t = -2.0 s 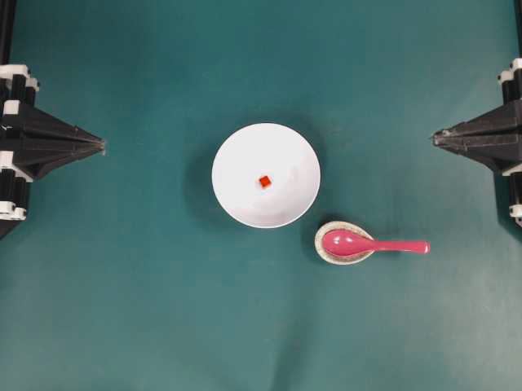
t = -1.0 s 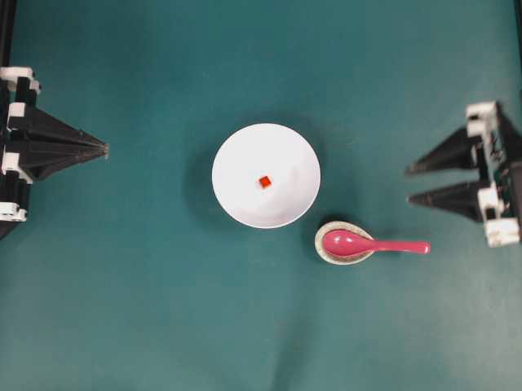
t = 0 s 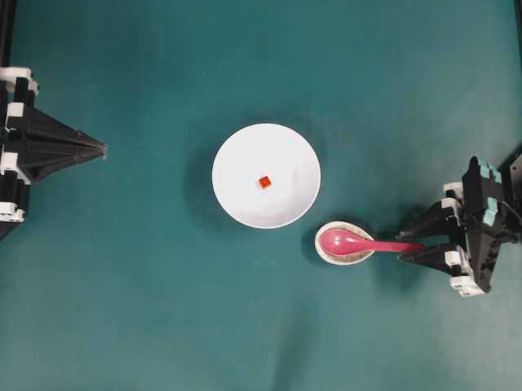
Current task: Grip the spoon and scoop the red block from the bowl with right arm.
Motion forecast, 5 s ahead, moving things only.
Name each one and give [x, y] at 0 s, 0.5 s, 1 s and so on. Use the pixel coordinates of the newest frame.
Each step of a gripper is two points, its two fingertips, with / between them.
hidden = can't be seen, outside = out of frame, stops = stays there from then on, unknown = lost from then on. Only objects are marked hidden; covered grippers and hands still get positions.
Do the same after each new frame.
robot's right gripper: [407, 269]/[404, 230] [404, 268]/[401, 227] [406, 266]/[403, 226] [407, 261]/[404, 231] [406, 263]/[403, 236] [411, 270]/[408, 243] [407, 273]/[403, 232] [408, 261]/[404, 217] [397, 275]/[399, 233] [396, 267]/[398, 229] [396, 262]/[397, 234]

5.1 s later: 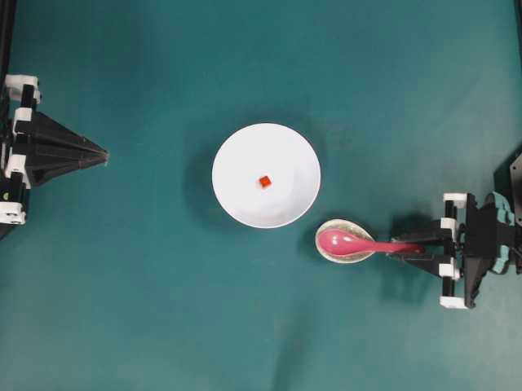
pink spoon: [365, 244] [342, 222] [313, 164] [286, 172] [300, 173] [288, 176] [263, 177] [275, 179] [286, 178] [295, 176] [291, 175]
small red block: [265, 182] [265, 182] [265, 182] hidden [265, 182] [259, 182] [237, 173] [255, 168] [261, 169] [264, 171] [264, 181]
robot's right gripper: [395, 264]/[396, 236] [380, 243]/[380, 208] [361, 179]/[358, 149] [321, 182]/[320, 155] [329, 178]/[329, 150] [313, 184]/[313, 157] [292, 188]/[292, 161] [301, 191]/[304, 165] [312, 192]/[316, 166] [321, 186]/[325, 159] [303, 178]/[307, 151]

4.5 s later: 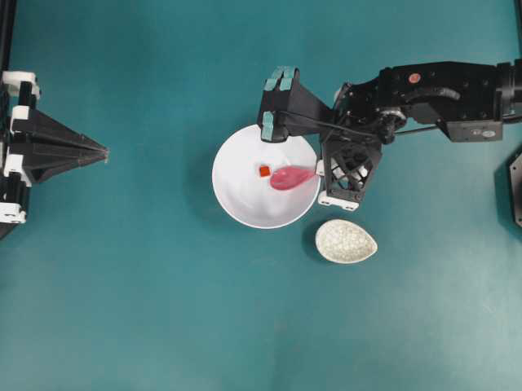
pink spoon: [295, 176] [291, 175] [286, 175] [287, 177] [290, 181] [285, 183] [273, 182] [265, 177] [260, 174] [257, 171] [262, 170]
small red block: [264, 171] [264, 181] [263, 191] [262, 193] [261, 191] [256, 187] [245, 180] [240, 173] [233, 169] [229, 166] [241, 170]
robot's right gripper: [321, 186]/[325, 160] [304, 178]/[309, 151] [307, 187]/[310, 160] [321, 191]/[324, 164] [315, 191]/[317, 163] [308, 192]/[309, 164] [298, 193]/[299, 166] [293, 189]/[295, 162] [284, 182]/[286, 155] [288, 183]/[291, 156] [290, 183]/[294, 157]

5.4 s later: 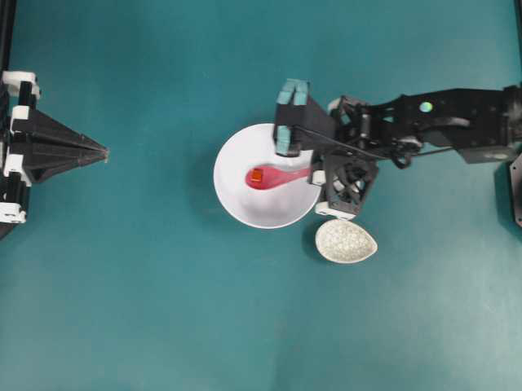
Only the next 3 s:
pink spoon: [280, 176] [285, 177] [284, 169] [299, 150] [304, 140] [305, 137] [304, 136]
small red block: [257, 175] [262, 175] [257, 166] [270, 147] [272, 137] [273, 133] [272, 133]
robot's right gripper: [307, 191]/[311, 164] [314, 193]/[318, 166] [313, 187]/[316, 159] [340, 165]/[343, 133] [347, 159]/[349, 126] [340, 155]/[343, 122] [341, 156]/[343, 122]

